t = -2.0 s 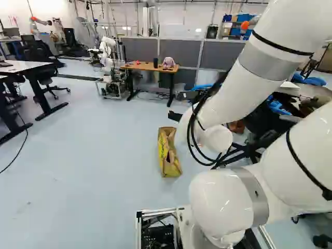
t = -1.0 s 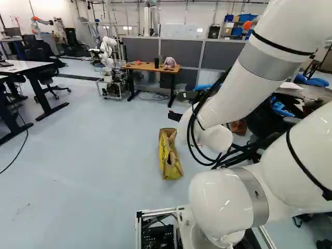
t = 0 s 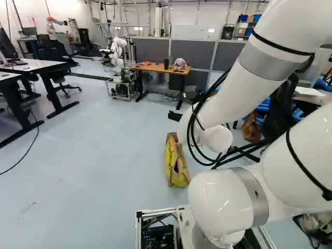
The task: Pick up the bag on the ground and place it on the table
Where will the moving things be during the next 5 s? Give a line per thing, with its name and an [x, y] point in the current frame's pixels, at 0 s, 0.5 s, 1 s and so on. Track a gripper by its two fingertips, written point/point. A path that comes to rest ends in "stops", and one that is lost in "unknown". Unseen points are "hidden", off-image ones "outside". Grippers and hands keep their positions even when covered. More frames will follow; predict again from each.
yellow and brown shopping bag: [176, 160] [178, 165] [179, 169] stops
robot's right gripper: [172, 112]/[194, 111] [172, 112]/[194, 111] [172, 112]/[194, 111] [171, 110]/[193, 110] [171, 116]/[192, 116] [171, 123]/[191, 124] [169, 132]/[189, 134] [167, 141]/[187, 144] [166, 147]/[186, 150] [167, 149]/[186, 152] [168, 150]/[187, 154]

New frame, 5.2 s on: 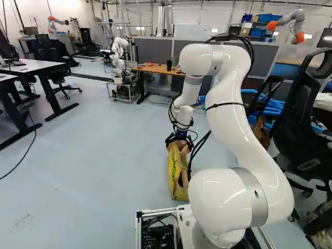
robot's right gripper: [169, 151]/[187, 154] [169, 151]/[187, 155] [170, 152]/[187, 156] [170, 153]/[186, 157] [170, 154]/[186, 158] [170, 156]/[185, 159] [170, 158]/[185, 162] [170, 160]/[185, 163] [170, 161]/[184, 165] [171, 163]/[183, 166] [175, 165]/[178, 166]

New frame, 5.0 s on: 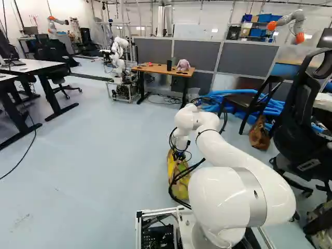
yellow and brown shopping bag: [179, 172] [179, 170] [178, 168] [178, 166] [179, 163] [179, 160] [180, 157] [181, 154] [181, 151] [182, 148] [183, 145]
robot's right gripper: [175, 165]/[178, 166] [177, 163]/[177, 163] [177, 161]/[178, 161] [177, 158]/[178, 158] [178, 155]/[178, 155] [178, 152]/[179, 153] [179, 149]/[180, 150] [180, 146]/[180, 146] [180, 143]/[181, 143] [180, 139]/[181, 139] [181, 136]/[182, 136]

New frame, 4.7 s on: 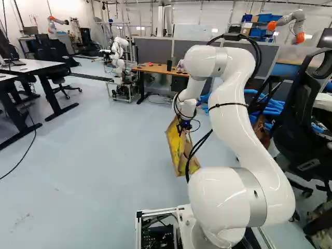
yellow and brown shopping bag: [182, 147] [183, 144] [184, 142] [186, 141] [188, 139] [190, 137] [192, 135] [194, 132] [196, 128] [198, 124] [198, 118]
robot's right gripper: [181, 138]/[181, 138] [181, 135]/[182, 135] [182, 133]/[182, 133] [183, 132]/[184, 132] [185, 130]/[185, 130] [186, 128]/[187, 128] [187, 126]/[188, 126] [189, 123]/[189, 123] [190, 120]/[191, 119] [191, 115]/[192, 115] [190, 108]/[191, 108]

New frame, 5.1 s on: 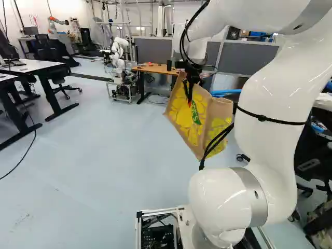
yellow and brown shopping bag: [198, 117] [198, 109] [198, 102] [198, 95] [198, 87] [198, 79] stops
robot's right gripper: [190, 107]/[191, 107] [189, 100]/[190, 100] [188, 93]/[189, 93] [187, 86]/[188, 86] [187, 79]/[188, 79] [186, 73]/[187, 73] stops

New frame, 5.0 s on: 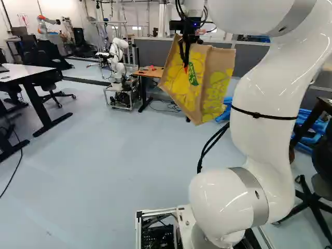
robot's right gripper: [186, 73]/[187, 73] [186, 73]/[187, 73] [186, 73]/[187, 73] [186, 73]/[187, 73] [186, 73]/[187, 73] [186, 73]/[187, 73] [186, 73]/[187, 73] [186, 73]/[187, 73] [186, 73]/[186, 73] [181, 73]/[182, 73] [179, 73]/[180, 73]

